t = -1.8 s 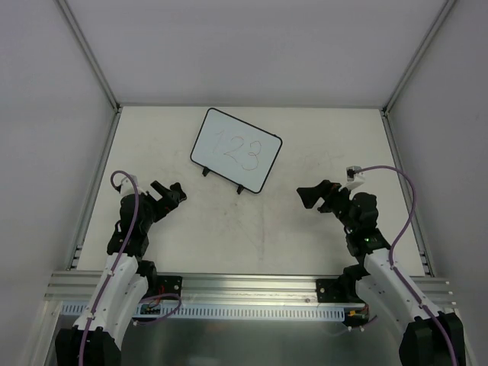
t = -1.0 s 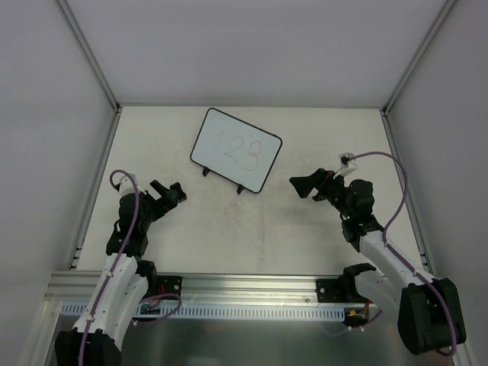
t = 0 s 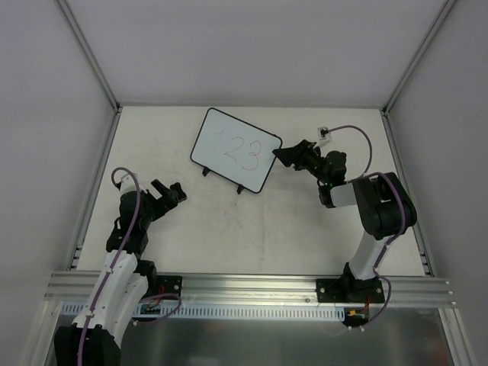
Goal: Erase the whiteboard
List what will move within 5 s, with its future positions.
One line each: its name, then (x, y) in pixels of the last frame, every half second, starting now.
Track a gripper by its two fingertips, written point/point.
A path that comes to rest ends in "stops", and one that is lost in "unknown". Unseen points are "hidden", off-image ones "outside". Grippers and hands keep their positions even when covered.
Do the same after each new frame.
small black eraser: (178, 192) (178, 192) (178, 192) (178, 192) (178, 192) (178, 192) (178, 192) (178, 190) (192, 157) (202, 132) (207, 131)
left gripper: (176, 204)/(154, 181) (178, 201)/(156, 177) (183, 195)/(156, 186) (187, 190)/(156, 195) (190, 186)/(157, 200) (188, 188)/(164, 198) (183, 189)/(172, 193) (183, 187)/(172, 191) (193, 158)/(188, 155) (201, 136)/(201, 128) (206, 135)/(207, 126)
right gripper: (272, 151)/(286, 166) (270, 149)/(281, 160) (270, 148)/(277, 157) (270, 148)/(274, 154) stops

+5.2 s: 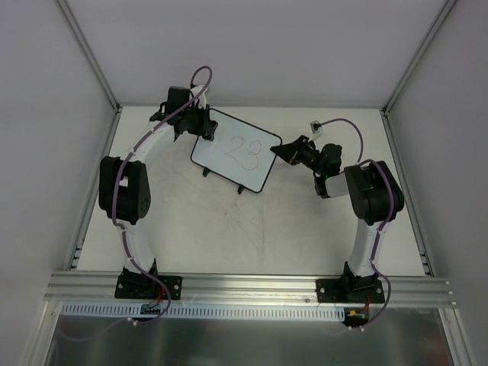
small black eraser: (210, 130) (212, 134) (214, 142) (214, 153) (217, 162) (217, 156) (218, 129) (214, 132) (219, 152) (219, 150) (222, 133)
left gripper: (208, 134)/(210, 126) (210, 137)/(212, 129) (212, 146)/(213, 138) (214, 156)/(214, 148) (215, 165)/(216, 157) (215, 159)/(217, 151) (216, 132)/(218, 124) (212, 135)/(213, 127) (216, 154)/(219, 148) (216, 152)/(219, 146) (219, 136)/(222, 129)

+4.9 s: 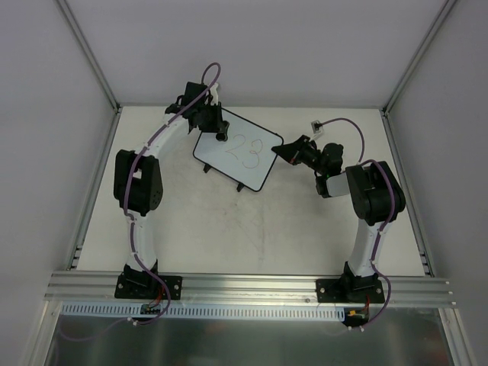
small black eraser: (223, 130) (220, 139) (217, 159) (218, 164) (227, 147) (232, 134) (230, 145) (226, 167) (229, 157) (235, 137) (233, 151)
left gripper: (220, 133)/(223, 127) (216, 141)/(221, 135) (213, 160)/(219, 156) (214, 165)/(220, 161) (223, 149)/(228, 144) (228, 137)/(232, 130) (227, 148)/(230, 141) (223, 169)/(226, 162) (226, 159)/(229, 152) (232, 140)/(235, 132) (230, 153)/(233, 147)

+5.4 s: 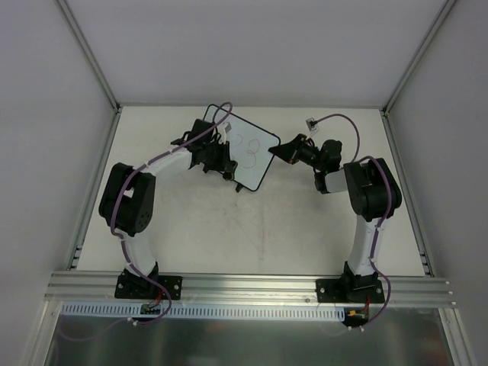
small black eraser: (230, 170) (231, 164) (234, 147) (237, 134) (237, 146) (233, 163) (229, 177) (232, 172) (239, 157) (246, 142) (251, 136)
left gripper: (226, 172)/(230, 166) (227, 166)/(231, 160) (230, 150)/(234, 144) (233, 137)/(238, 131) (233, 149)/(239, 143) (229, 165)/(235, 160) (225, 178)/(231, 174) (228, 173)/(234, 168) (235, 158)/(240, 153) (242, 144)/(247, 138) (247, 139)/(251, 132)

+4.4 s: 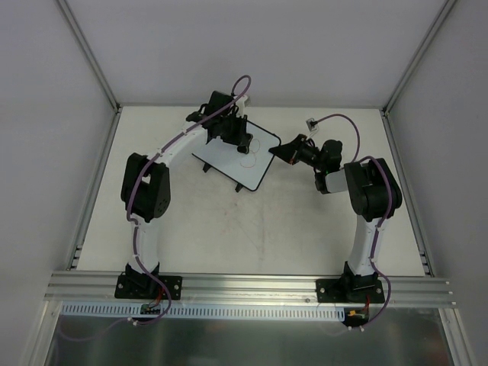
small black eraser: (245, 143) (249, 138) (246, 150) (239, 169) (242, 162) (248, 146) (251, 141) (247, 159) (246, 164) (253, 145) (258, 132)
left gripper: (241, 146)/(246, 140) (246, 140)/(250, 134) (242, 153)/(246, 146) (236, 172)/(239, 165) (239, 165)/(244, 158) (245, 149)/(250, 142) (248, 145)/(252, 137) (244, 164)/(247, 155) (243, 168)/(246, 160) (251, 149)/(253, 142) (255, 136)/(257, 128)

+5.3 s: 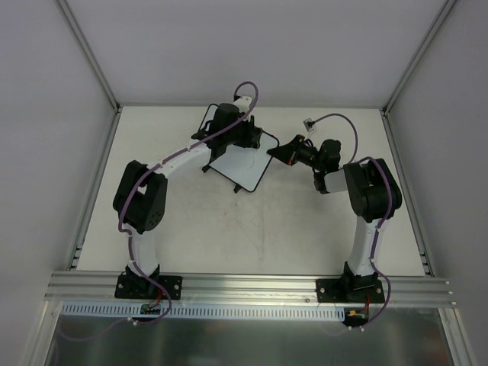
small black eraser: (255, 138) (253, 173) (255, 166) (258, 154) (259, 139) (255, 146) (252, 152) (248, 160) (244, 170) (240, 171) (226, 169)
left gripper: (253, 142)/(255, 133) (250, 177)/(254, 169) (252, 170)/(256, 162) (254, 157)/(259, 150) (256, 143)/(260, 135) (253, 150)/(255, 142) (250, 157)/(252, 148) (247, 165)/(248, 156) (243, 174)/(244, 166) (239, 176)/(239, 167) (224, 173)/(225, 165)

